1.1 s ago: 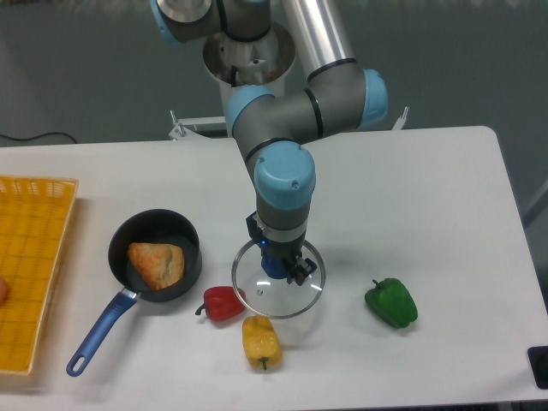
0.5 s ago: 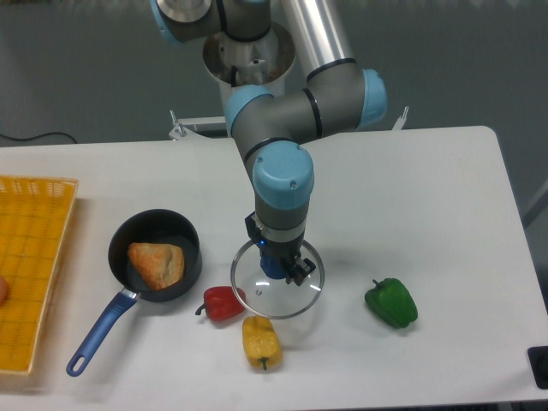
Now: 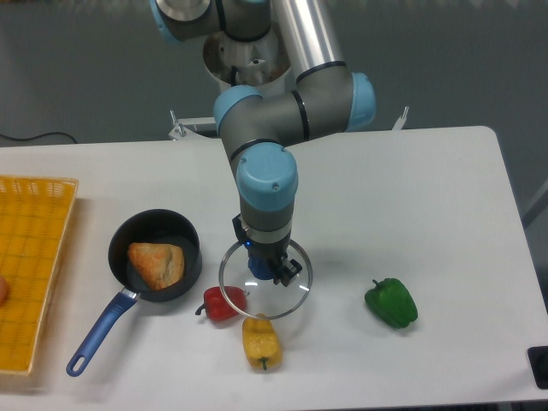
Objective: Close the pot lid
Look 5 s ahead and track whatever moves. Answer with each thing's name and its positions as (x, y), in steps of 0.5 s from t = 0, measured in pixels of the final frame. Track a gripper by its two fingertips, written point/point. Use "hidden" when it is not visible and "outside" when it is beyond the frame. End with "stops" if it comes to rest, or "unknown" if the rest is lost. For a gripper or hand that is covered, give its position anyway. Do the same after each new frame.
glass pot lid with blue knob: (265, 277) (237, 265) (209, 253) (184, 250) (167, 248) (160, 249) (157, 250) stops
gripper: (275, 277)/(257, 259) (252, 265)/(235, 245) (218, 255)/(201, 235) (188, 251)/(171, 233) (170, 250)/(154, 232) (166, 251)/(151, 233) (162, 254)/(147, 235) (161, 254)/(146, 235) (162, 253)/(147, 234) (161, 253)/(146, 234) (163, 259)/(140, 229)

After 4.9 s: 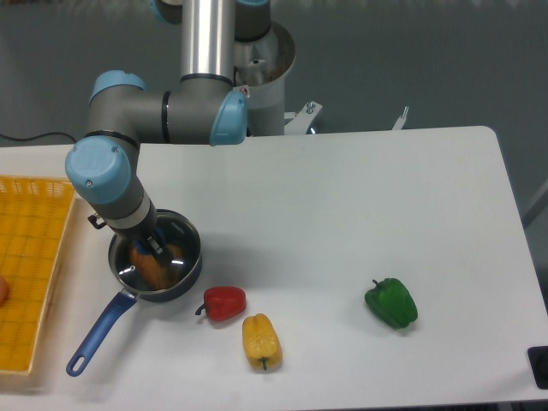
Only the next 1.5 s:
gripper: (163, 258)/(140, 229) (164, 260)/(138, 227) (186, 261)/(155, 228) (280, 254)/(252, 216)

